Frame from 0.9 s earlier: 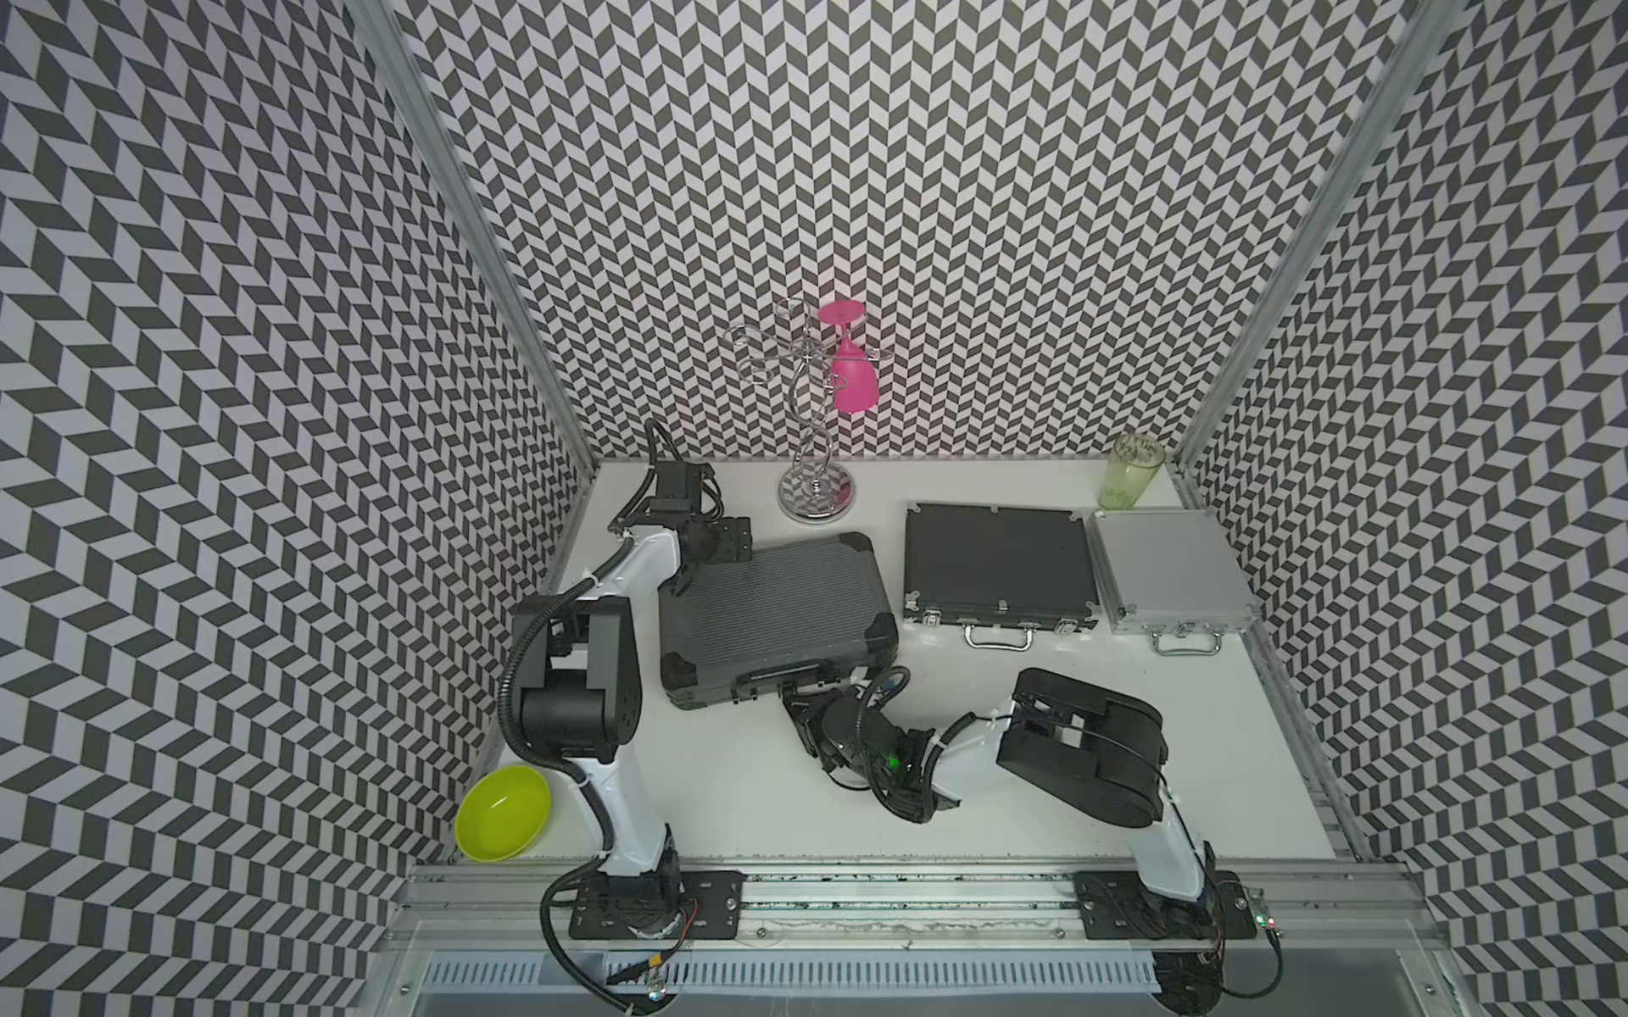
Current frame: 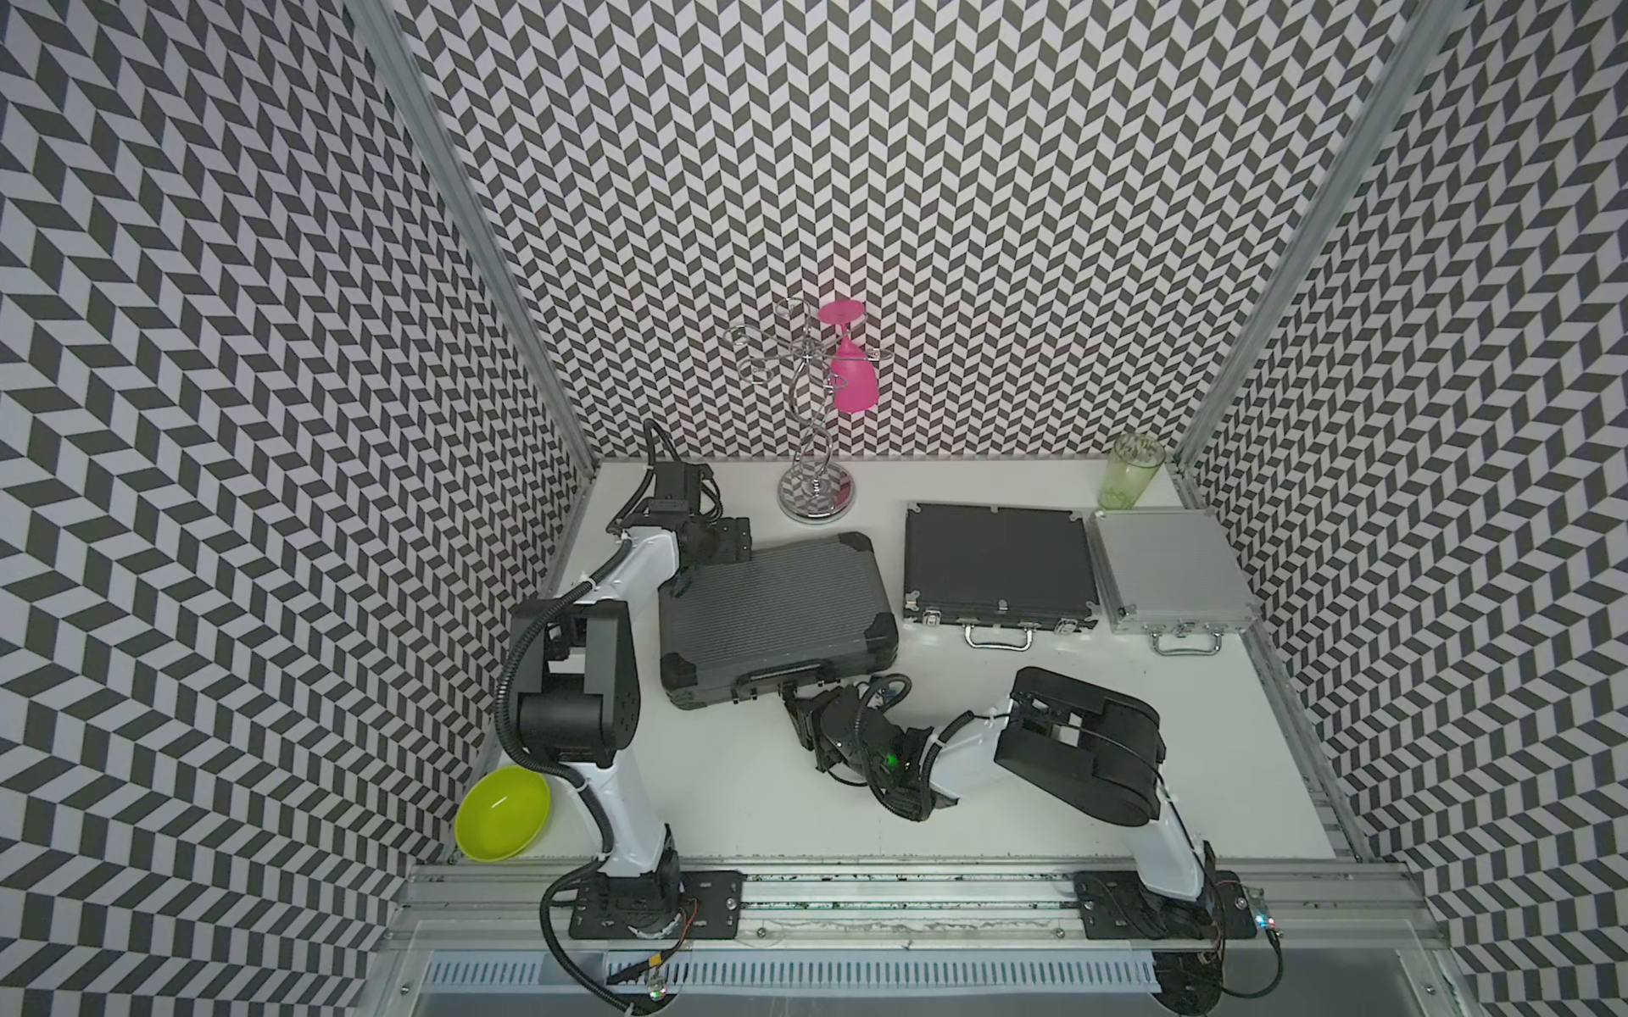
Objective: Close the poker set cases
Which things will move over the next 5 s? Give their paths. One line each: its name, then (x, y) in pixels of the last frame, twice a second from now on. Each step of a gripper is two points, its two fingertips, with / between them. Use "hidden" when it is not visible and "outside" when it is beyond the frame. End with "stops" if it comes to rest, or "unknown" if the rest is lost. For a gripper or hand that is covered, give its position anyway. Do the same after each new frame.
large dark grey poker case: (776, 618) (776, 615) (778, 613) (778, 613) (778, 613) (778, 613) (778, 613) (778, 613) (775, 597) (772, 579) (781, 577)
robot's left gripper: (702, 547)/(751, 543) (702, 547)/(751, 543) (699, 547)/(749, 542) (674, 539)/(732, 528) (663, 600)/(722, 581) (667, 616)/(720, 595) (647, 634)/(707, 612) (669, 621)/(703, 605) (671, 585)/(698, 572) (675, 556)/(700, 545) (690, 549)/(715, 539)
robot's right gripper: (793, 699)/(794, 702) (793, 694)/(793, 696) (841, 683)/(843, 692) (852, 677)/(889, 698) (866, 582)/(918, 574) (845, 605)/(889, 592) (842, 604)/(881, 593) (847, 598)/(879, 593) (850, 588)/(877, 590) (847, 575)/(875, 579) (859, 556)/(887, 561)

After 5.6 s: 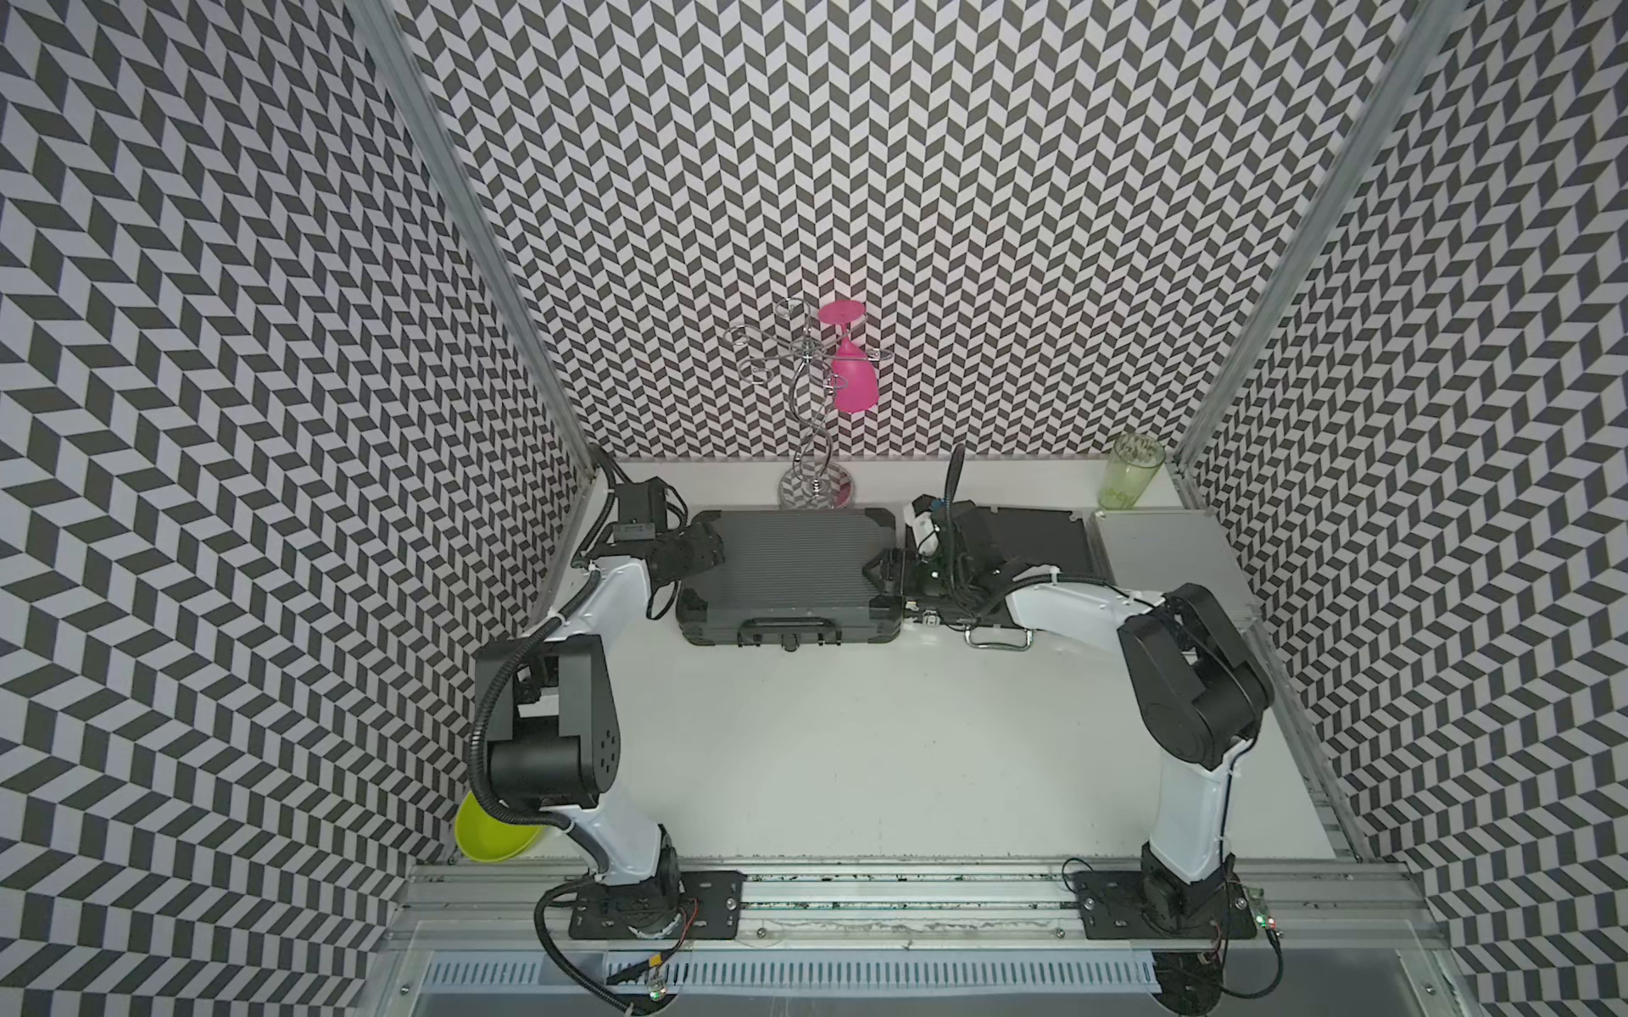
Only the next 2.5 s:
robot's left gripper: (687, 557)/(724, 542) (675, 551)/(730, 531) (643, 603)/(706, 588) (638, 603)/(701, 590) (641, 594)/(704, 584) (641, 589)/(705, 581)
robot's right gripper: (864, 570)/(898, 573) (971, 561)/(1021, 567) (1084, 579)/(1150, 597) (1106, 603)/(1174, 622) (1093, 590)/(1159, 604) (1088, 571)/(1154, 583)

